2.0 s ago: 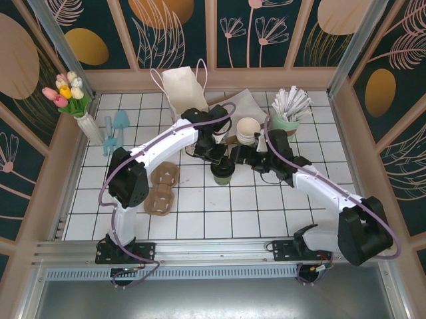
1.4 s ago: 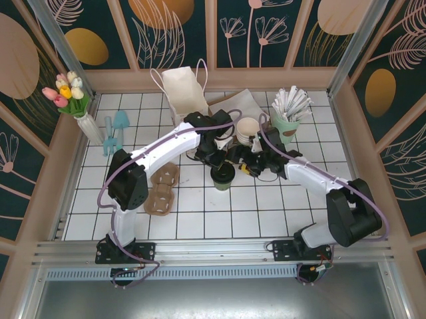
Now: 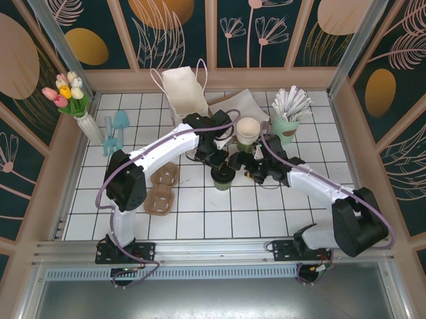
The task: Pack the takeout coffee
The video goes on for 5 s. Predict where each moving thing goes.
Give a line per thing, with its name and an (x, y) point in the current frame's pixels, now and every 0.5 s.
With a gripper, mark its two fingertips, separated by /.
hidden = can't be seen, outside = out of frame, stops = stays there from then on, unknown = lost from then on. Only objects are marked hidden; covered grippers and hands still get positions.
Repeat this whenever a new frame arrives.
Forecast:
robot's left gripper: (216, 167)/(217, 167) (216, 167)/(217, 167) (217, 167)/(217, 168) (217, 166)/(219, 166) (218, 164)/(223, 165) (210, 155)/(224, 157) (193, 155)/(212, 152) (190, 168)/(209, 162) (188, 169)/(209, 161) (190, 170)/(210, 162) (191, 171)/(211, 163)
robot's right gripper: (229, 164)/(245, 174) (233, 170)/(249, 179) (232, 171)/(247, 179) (229, 170)/(242, 178) (228, 169)/(239, 175) (229, 168)/(239, 174) (229, 166)/(242, 172) (224, 167)/(242, 172) (219, 164)/(241, 167) stops

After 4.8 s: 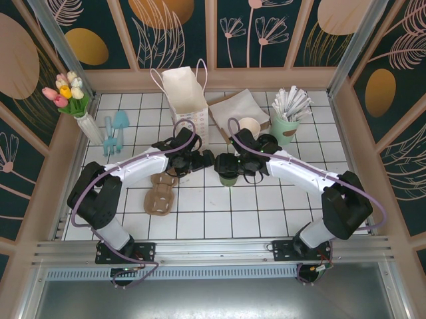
green coffee cup with black lid: (228, 172) (229, 172) (256, 171) (287, 156) (289, 139) (287, 127) (283, 124) stops
mint cup of wrapped straws: (288, 116) (288, 116) (288, 116) (287, 116) (285, 111) (284, 101) stops
robot's left gripper: (191, 171)/(211, 163) (192, 170)/(212, 162) (193, 169)/(213, 161) (193, 168)/(213, 160) (192, 167)/(212, 159) (193, 165)/(213, 157) (193, 165)/(213, 157) (193, 165)/(213, 157) (193, 165)/(213, 156) (194, 164)/(213, 155) (189, 161)/(209, 152)
robot's right gripper: (219, 167)/(239, 169) (221, 167)/(239, 169) (250, 164)/(267, 169) (285, 147)/(300, 157) (284, 129)/(298, 139) (282, 118)/(296, 126) (276, 116)/(291, 125) (276, 117)/(292, 126) (276, 117)/(293, 126) (277, 116)/(295, 126) (283, 104)/(303, 114)

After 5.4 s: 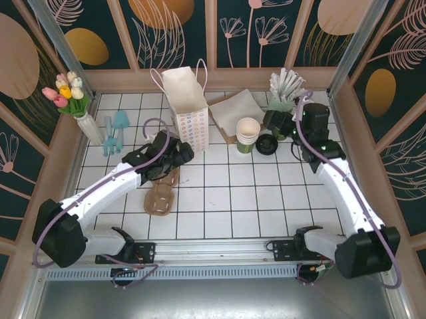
brown cardboard cup carrier: (162, 189) (162, 189) (162, 189) (164, 191) (167, 193) (176, 193) (190, 188) (212, 185) (238, 181) (242, 180) (242, 180)
robot's left gripper: (165, 162)/(187, 152) (155, 115)/(177, 101) (125, 163)/(144, 146) (128, 191)/(145, 175) (145, 189)/(164, 175) (153, 185)/(171, 172) (154, 176)/(172, 162) (153, 156)/(172, 144) (157, 132)/(175, 120) (157, 111)/(176, 100) (161, 109)/(170, 105)
robot's right gripper: (269, 114)/(291, 120) (218, 132)/(237, 122) (176, 187)/(188, 168) (184, 177)/(200, 162) (193, 177)/(209, 168) (188, 176)/(198, 170) (196, 177)/(200, 175) (233, 180)/(237, 179) (263, 179)/(269, 180) (255, 163)/(277, 166) (256, 145)/(278, 148)

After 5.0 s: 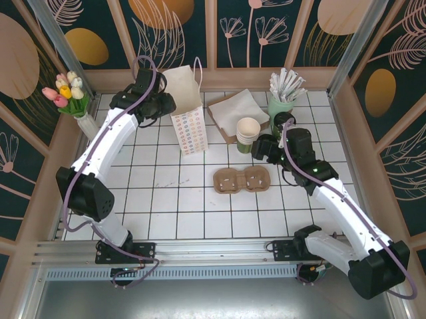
brown cardboard cup carrier: (242, 180) (242, 180) (242, 180) (242, 180) (242, 180) (242, 180) (262, 170) (287, 146) (275, 115) (250, 103) (237, 123)
printed white paper bag: (185, 110) (180, 116) (184, 136) (181, 146) (183, 148) (188, 148) (197, 155) (212, 167) (219, 168) (222, 166) (223, 166)
robot's left gripper: (161, 109)/(170, 105) (162, 110)/(162, 110) (161, 126)/(161, 126) (161, 134)/(162, 135) (162, 137)/(163, 137) (166, 136)/(166, 136) (172, 139)/(172, 139) (188, 148)/(188, 148) (196, 146)/(196, 146) stops
robot's right gripper: (256, 145)/(278, 148) (249, 152)/(272, 153) (241, 159)/(263, 163) (233, 180)/(250, 181) (234, 181)/(248, 181) (235, 180)/(246, 180) (253, 171)/(261, 171) (286, 148)/(294, 150) (280, 109)/(288, 111) (240, 100)/(246, 100) (225, 130)/(229, 130)

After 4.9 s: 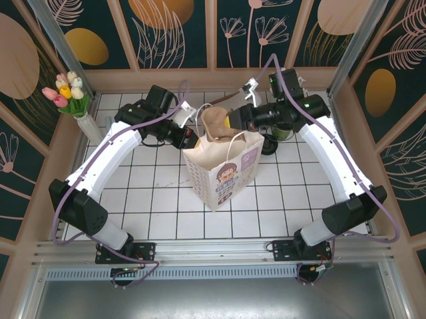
brown cardboard cup carrier: (238, 121) (234, 133) (229, 143) (226, 150) (224, 153) stops
printed white paper bag: (223, 166) (222, 165) (223, 158) (224, 153) (224, 150) (224, 148) (224, 148) (224, 149) (224, 154) stops
robot's left gripper: (198, 143)/(198, 143) (199, 141)/(199, 142) (203, 133)/(203, 134) (205, 128)/(205, 129) (207, 128)/(207, 128) (199, 127)/(209, 135) (202, 137)/(211, 156) (210, 143)/(220, 154) (221, 163)/(221, 163) (219, 169)/(219, 169) (221, 161)/(222, 163)
robot's right gripper: (225, 125)/(229, 125) (226, 136)/(231, 137) (227, 147)/(234, 147) (226, 152)/(232, 151) (223, 156)/(229, 155) (222, 156)/(228, 155) (223, 155)/(229, 154) (224, 154)/(230, 153) (223, 152)/(229, 152) (223, 151)/(229, 151) (222, 156)/(228, 156)

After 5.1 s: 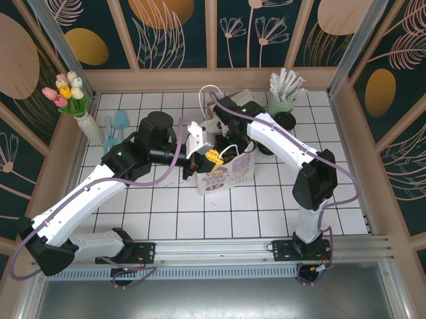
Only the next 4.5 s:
brown cardboard cup carrier: (221, 156) (221, 156) (221, 156) (220, 157) (219, 159) (218, 159) (217, 159) (216, 159) stops
printed white paper bag: (222, 156) (222, 155) (222, 154) (221, 153) (219, 152) (217, 150) (216, 150) (215, 148) (214, 154) (212, 154)
robot's left gripper: (222, 161)/(222, 162) (205, 132)/(215, 160) (169, 107)/(190, 118) (184, 109)/(200, 122) (192, 101)/(203, 111) (199, 101)/(199, 101) (195, 103)/(195, 103) (194, 102)/(194, 102) (191, 112)/(191, 112) (190, 112)/(191, 112)
robot's right gripper: (222, 157)/(228, 157) (222, 158)/(228, 157) (221, 158)/(227, 157) (219, 159)/(225, 159) (218, 161)/(223, 161) (217, 161)/(222, 161) (217, 165)/(222, 165) (217, 166)/(222, 166) (216, 174)/(222, 174) (205, 167)/(223, 166)

